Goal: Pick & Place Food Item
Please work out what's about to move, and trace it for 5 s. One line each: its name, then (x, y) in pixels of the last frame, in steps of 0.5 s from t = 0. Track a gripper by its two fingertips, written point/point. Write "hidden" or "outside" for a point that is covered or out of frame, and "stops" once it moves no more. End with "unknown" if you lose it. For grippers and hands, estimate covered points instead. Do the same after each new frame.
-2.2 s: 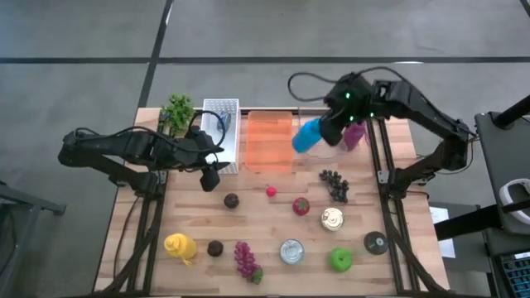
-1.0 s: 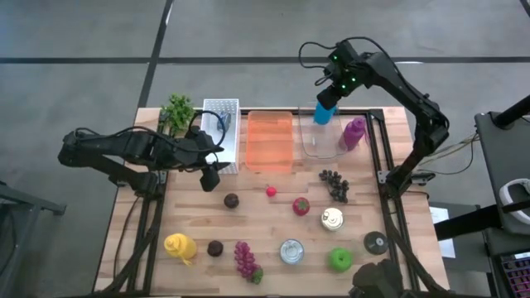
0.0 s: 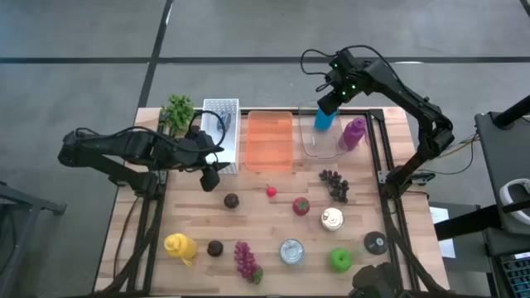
robot's right gripper: (329, 102)/(331, 101) (328, 104)/(334, 100) (327, 104)/(334, 99) (325, 101)/(332, 97) (342, 99)/(348, 96) (355, 115)/(360, 113) (354, 121)/(359, 119) stops

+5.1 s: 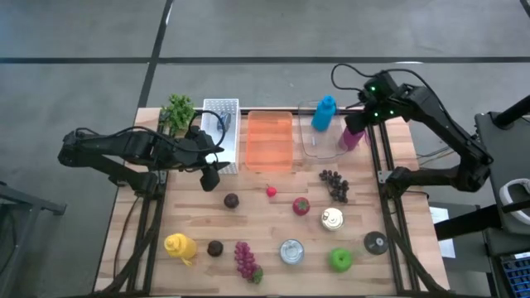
robot's right gripper: (352, 122)/(357, 119) (342, 138)/(345, 136) (336, 156)/(337, 153) (335, 167)/(336, 164) (337, 173)/(338, 167) (343, 182)/(348, 175) (339, 184)/(346, 179) (339, 185)/(347, 181) (336, 186)/(341, 182) (340, 190)/(345, 187) (344, 190)/(344, 190)

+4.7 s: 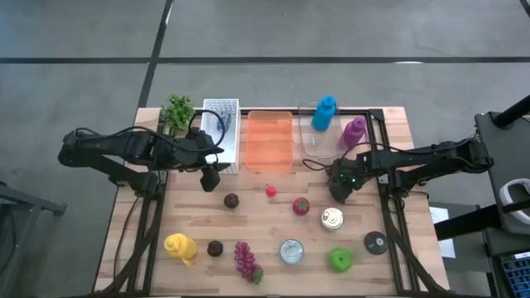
black grape bunch: (338, 185) (340, 185) (338, 184) (334, 183) (330, 181) (324, 178) (317, 175) (302, 165) (287, 155) (283, 145) (280, 136)
robot's right gripper: (342, 191)/(346, 188) (343, 190)/(344, 190) (341, 188)/(341, 188) (334, 185)/(334, 185) (329, 186)/(329, 186) (321, 178)/(322, 178) (317, 172)/(317, 171) (305, 169)/(305, 169) (286, 150)/(286, 149) (272, 126)/(272, 126) (275, 122)/(275, 122)

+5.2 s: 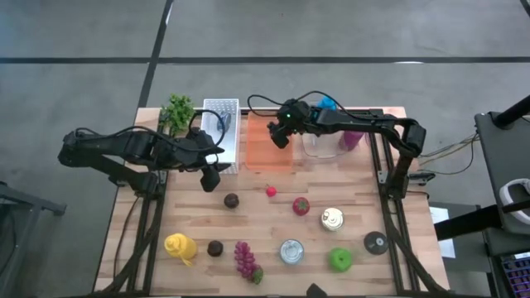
black grape bunch: (278, 132) (282, 138) (283, 142) stops
robot's left gripper: (224, 151)/(230, 164) (224, 151)/(230, 164) (224, 151)/(230, 164) (224, 151)/(230, 164) (224, 151)/(230, 164) (224, 152)/(229, 164) (223, 174)/(226, 188) (215, 190)/(217, 202) (217, 199)/(220, 212) (217, 201)/(219, 213) (220, 203)/(221, 214)
robot's right gripper: (280, 124)/(280, 124) (286, 129)/(286, 129) (287, 133)/(288, 133) (288, 135)/(293, 128) (290, 131)/(294, 124) (294, 149)/(296, 142) (300, 180)/(300, 178) (306, 203)/(306, 203) stops

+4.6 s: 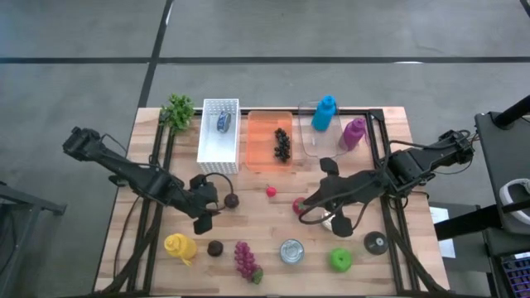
robot's left gripper: (218, 202)/(220, 213) (220, 203)/(221, 214) (220, 203)/(222, 214) (220, 203)/(222, 214) (220, 203)/(222, 213) (223, 201)/(226, 211) (222, 197)/(228, 210) (226, 192)/(235, 209) (230, 196)/(239, 212) stops

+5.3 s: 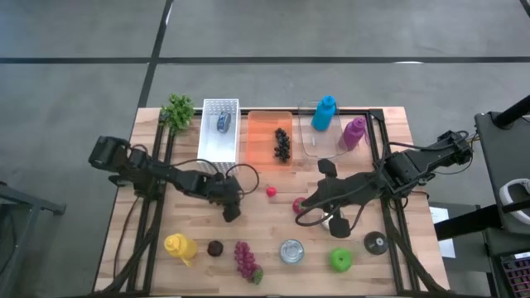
dark round fruit: hidden hidden hidden hidden (240, 200) (249, 178) (252, 154) (258, 141) (261, 129) (259, 123) (259, 123)
robot's left gripper: (234, 195)/(238, 205) (235, 197)/(239, 207) (235, 199)/(239, 208) (235, 203)/(238, 213) (244, 201)/(246, 211) (252, 176)/(254, 188) (253, 151)/(257, 161) (259, 141)/(265, 150) (262, 133)/(269, 141) (260, 129)/(267, 136) (260, 129)/(266, 136)

